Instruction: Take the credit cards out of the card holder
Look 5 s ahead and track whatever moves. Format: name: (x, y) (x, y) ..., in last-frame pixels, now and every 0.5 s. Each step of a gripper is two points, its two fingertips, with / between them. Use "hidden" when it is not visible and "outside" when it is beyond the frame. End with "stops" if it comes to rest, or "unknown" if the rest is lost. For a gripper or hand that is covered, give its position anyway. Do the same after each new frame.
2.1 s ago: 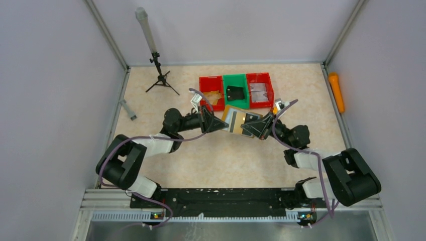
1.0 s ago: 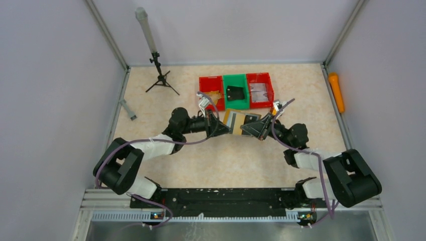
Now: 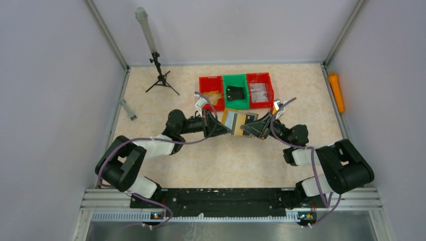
tan card holder with blue sleeves: (239, 123) (240, 124) (234, 119) (212, 106) (179, 105) (173, 105) (173, 105) (172, 105) (172, 105) (174, 105) (189, 106)
gold credit card with black stripe: (238, 124) (239, 124) (239, 122) (240, 116) (222, 104) (214, 98) (211, 97) (209, 90) (208, 92) hidden (212, 98)
black credit card: (248, 125) (249, 126) (242, 120) (219, 105) (183, 102) (177, 102) (177, 103) (176, 103) (176, 103) (178, 103) (193, 104)
robot's left gripper: (231, 130)/(231, 130) (232, 131)/(232, 131) (226, 127)/(226, 127) (210, 116)/(210, 116) (183, 113)/(183, 113) (179, 114)/(179, 114) (178, 114)/(178, 114) (178, 114)/(178, 114) (177, 114)/(177, 114) (177, 114)/(177, 114) (191, 115)/(191, 115)
robot's right gripper: (242, 126)/(242, 125) (241, 127)/(241, 127) (243, 124)/(243, 124) (241, 119)/(241, 119) (223, 105)/(223, 105) (218, 92)/(218, 92) (214, 88)/(214, 88) (212, 87)/(212, 87) (210, 90)/(211, 88) (209, 93)/(210, 89) (216, 95)/(228, 84)

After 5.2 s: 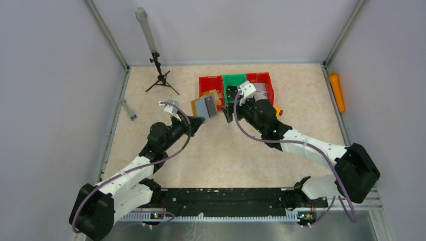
tan card holder with blue sleeves: (205, 107) (214, 112) (224, 116) (227, 117) (230, 118) (233, 120) (233, 120) (231, 122) stops
black credit card: (211, 106) (221, 111) (232, 116) (236, 117) (238, 118) (240, 119) (240, 120) (237, 121) (234, 122) stops
robot's left gripper: (204, 118)/(204, 118) (217, 125)/(217, 125) (220, 128)/(220, 128) (220, 128)/(220, 128) (221, 127)/(221, 128) (213, 114)/(219, 116) (224, 123)/(226, 125) (229, 126)/(231, 127) stops
robot's right gripper: (222, 106)/(236, 98) (236, 118)/(247, 114) (237, 116)/(245, 112) (237, 119)/(242, 113) (238, 122)/(239, 119) (242, 119)/(242, 118) (243, 119)/(243, 118) (237, 122)/(238, 122) (236, 122)/(236, 122) stops

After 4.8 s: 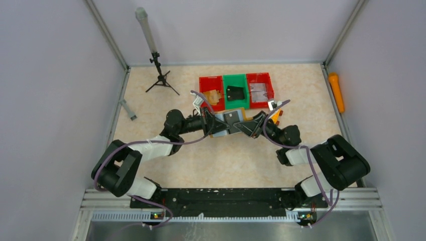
tan card holder with blue sleeves: (228, 123) (229, 122) (229, 122) (231, 122) (231, 122) (234, 120) (251, 111) (276, 107) (289, 108) (292, 109) (294, 110)
black credit card: (232, 122) (232, 122) (232, 122) (231, 123) (231, 123) (229, 122) (228, 120) (232, 106) hidden hidden hidden
robot's left gripper: (230, 126)/(230, 126) (229, 125)/(229, 125) (229, 126)/(229, 126) (228, 126)/(228, 126) (229, 126)/(229, 126) (229, 125)/(229, 125) (225, 123)/(225, 123) (226, 113)/(226, 113) (236, 94)/(236, 94) (233, 90)/(233, 90) (237, 85)/(237, 85)
robot's right gripper: (234, 123)/(234, 122) (235, 122)/(236, 121) (238, 122)/(238, 122) (241, 121)/(241, 121) (240, 122)/(240, 122) (240, 122)/(240, 122) (258, 112)/(258, 112) (285, 111)/(286, 111) (293, 114)/(294, 115) (295, 116)/(296, 117) (297, 117)/(298, 117)

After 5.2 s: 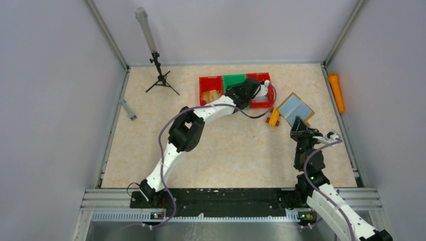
tan card holder with blue sleeves: (296, 111) (295, 111) (286, 111) (264, 114) (244, 116) (236, 120) (232, 121) (232, 123) stops
robot's left gripper: (235, 87)/(235, 87) (231, 88)/(232, 92) (229, 84)/(234, 90) (217, 112)/(233, 120) (226, 116)/(234, 123) (231, 119)/(231, 119) (227, 118)/(227, 118) (230, 121)/(230, 121) (230, 121)/(230, 121) (228, 121)/(231, 122) (229, 121)/(237, 125)
robot's right gripper: (298, 117)/(299, 117) (298, 117)/(299, 117) (293, 116)/(294, 116) (268, 117)/(268, 117) (252, 119)/(253, 118) (244, 121)/(244, 120) (244, 119)/(245, 119) (244, 120)/(244, 120) (242, 118)/(243, 118) (240, 121)/(240, 120) (239, 121)/(239, 121)

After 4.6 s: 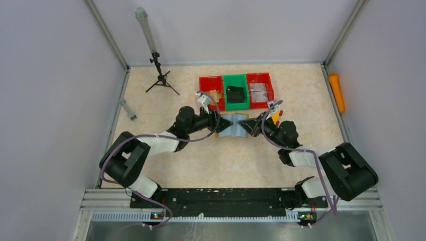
tan card holder with blue sleeves: (232, 125) (233, 124) (234, 123) (236, 122) (238, 121) (237, 119) (236, 120) (232, 123) (228, 121) stops
robot's left gripper: (228, 120)/(233, 123) (227, 120)/(237, 126) (225, 121)/(237, 128) (226, 120)/(237, 127) (219, 120)/(230, 123) (206, 117)/(221, 119) (216, 117)/(229, 122) (222, 119)/(227, 122) (221, 119)/(222, 119) (220, 116)/(220, 116) (223, 119)/(223, 119)

